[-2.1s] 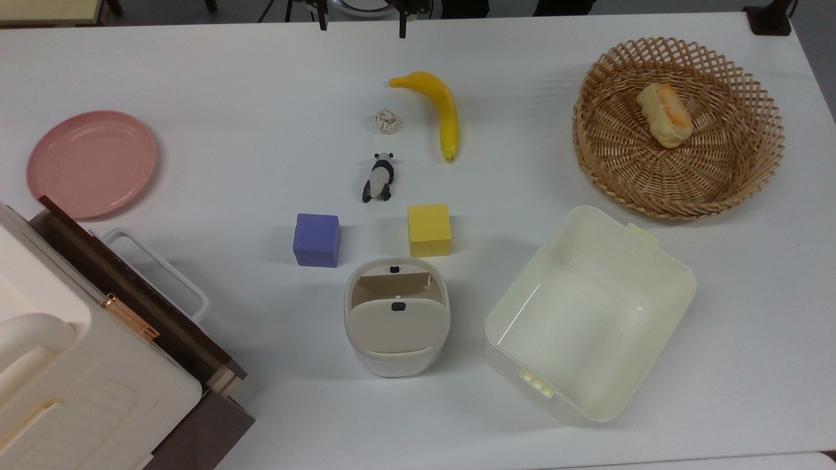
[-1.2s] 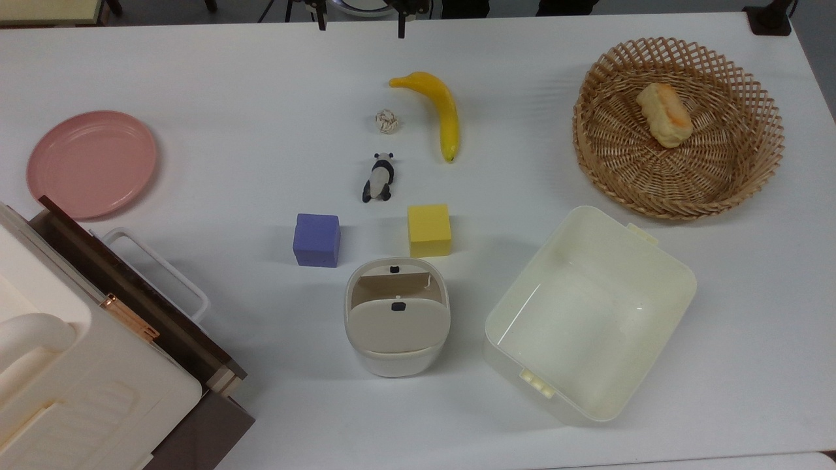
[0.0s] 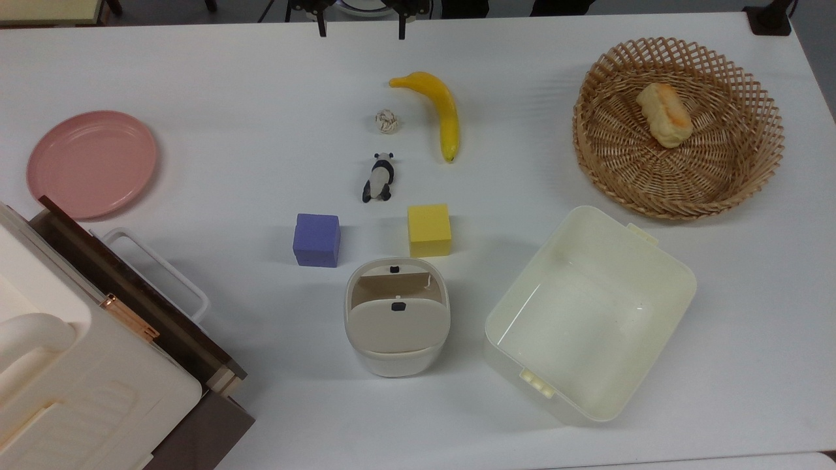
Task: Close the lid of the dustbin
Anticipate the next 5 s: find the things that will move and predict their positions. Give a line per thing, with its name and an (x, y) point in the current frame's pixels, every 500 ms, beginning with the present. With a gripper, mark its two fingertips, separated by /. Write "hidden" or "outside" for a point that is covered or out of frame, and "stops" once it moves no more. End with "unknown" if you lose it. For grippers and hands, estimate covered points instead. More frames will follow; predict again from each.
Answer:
gripper: (330, 37)/(400, 39) (349, 45)/(381, 45) (365, 46)/(366, 46) (365, 66)/(365, 66) (368, 153)/(369, 153) (352, 214)/(352, 214) (354, 276)/(354, 276) (362, 300)/(363, 300) (385, 310)/(386, 310) stops

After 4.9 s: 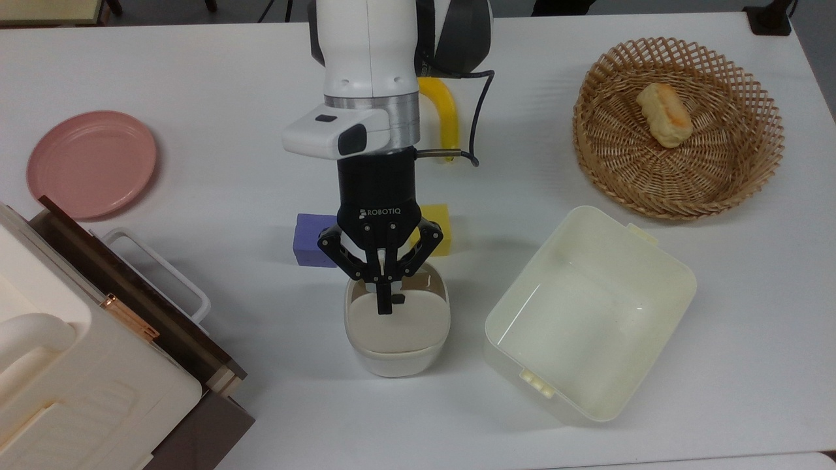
gripper: (384, 312)/(385, 312) (384, 294)/(385, 294) (402, 287)/(402, 287) (404, 288)/(405, 288) (391, 263)/(392, 263) (367, 154)/(367, 154) (359, 51)/(361, 51) (356, 38)/(365, 39) (325, 43)/(380, 49) (312, 38)/(385, 46) (312, 39)/(385, 47)

